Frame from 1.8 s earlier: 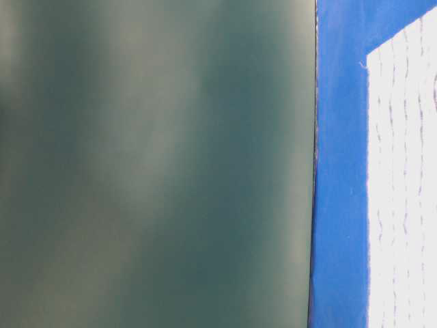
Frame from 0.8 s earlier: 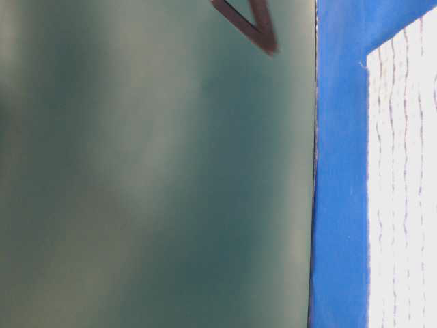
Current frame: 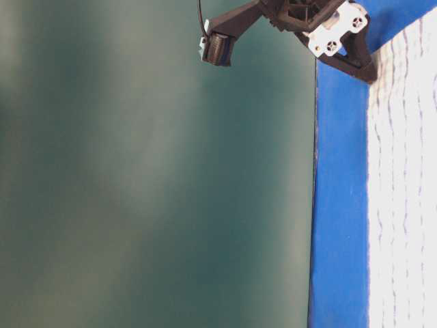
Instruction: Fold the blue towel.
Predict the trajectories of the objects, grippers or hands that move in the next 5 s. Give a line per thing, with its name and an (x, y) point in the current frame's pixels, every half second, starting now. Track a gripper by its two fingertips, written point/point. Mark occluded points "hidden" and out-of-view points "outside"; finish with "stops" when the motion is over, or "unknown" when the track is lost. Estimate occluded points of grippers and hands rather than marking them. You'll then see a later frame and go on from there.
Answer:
white towel with blue stripes: (406, 180) (406, 180) (400, 174) (396, 177) (397, 177) (413, 162) (430, 147) (434, 143) stops
right gripper: (370, 83)/(376, 79) (369, 81)/(373, 77) (341, 79)/(345, 74) (346, 74)/(351, 70) (350, 71)/(355, 67) outside outside outside (376, 36)/(396, 24) (405, 37)/(419, 30) (426, 36)/(436, 33)

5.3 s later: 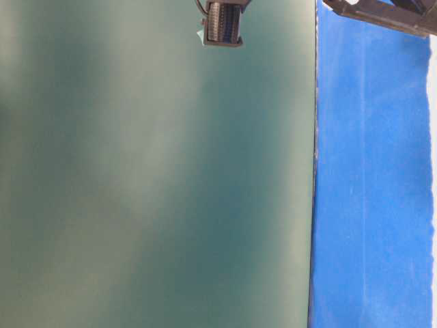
white towel with blue stripes: (434, 143) (434, 150) (408, 157) (373, 159) (359, 148) (345, 131) (339, 67) (361, 58) (373, 127) (377, 145) (387, 159)
right gripper: (427, 36)/(436, 34) (432, 38)/(436, 34) (359, 38)/(365, 33) (291, 43)/(296, 39) (257, 78)/(262, 74) (227, 130)/(232, 126) (227, 129)/(231, 125) (257, 121)/(261, 117) (263, 150)/(267, 146) (265, 159)/(269, 155) (266, 157)/(272, 153)
left gripper: outside outside outside outside outside (270, 124)/(281, 128) (287, 3)/(299, 8) (364, 4)/(373, 10) (417, 139)/(427, 144) (420, 159)/(435, 163) (378, 185)/(409, 186)

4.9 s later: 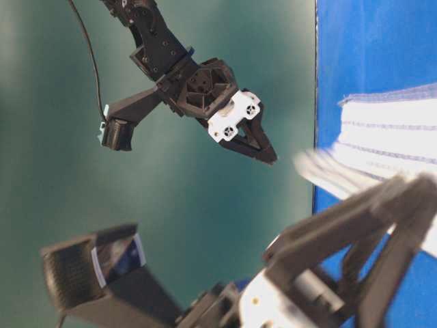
white towel with blue stripes: (386, 159) (391, 161) (393, 163) (393, 163) (393, 163) (393, 163) (393, 163) (393, 163) (380, 172) (378, 173) (398, 174)
right gripper: (271, 164)/(277, 159) (241, 121)/(249, 116) (216, 74)/(227, 67) (230, 73)/(241, 66) (270, 99)/(277, 95) (340, 112)/(346, 106) (348, 110)/(354, 106) (349, 111)/(354, 107) (319, 123)/(323, 119) (319, 125)/(324, 121) (374, 114)/(379, 109)
left gripper: (399, 179)/(432, 179) (268, 220)/(287, 223) (205, 249)/(217, 254) (209, 244)/(222, 249) (262, 205)/(271, 209) (332, 185)/(338, 189) (345, 188)/(352, 193) (347, 188)/(352, 192) (317, 200)/(323, 204) (316, 208)/(322, 212) (375, 233)/(383, 238)

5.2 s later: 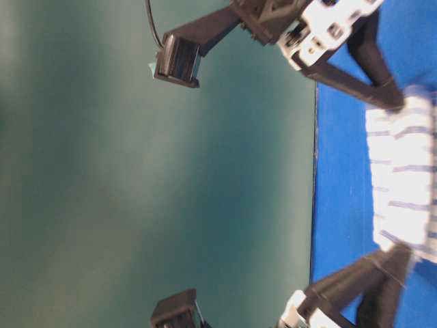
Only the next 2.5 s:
right gripper: (397, 110)/(403, 105) (436, 100)/(436, 94) (429, 107)/(436, 99) (423, 113)/(436, 102) outside outside
left gripper: (400, 244)/(409, 249) (436, 269)/(436, 275) (429, 264)/(436, 282) (423, 261)/(436, 287) outside outside

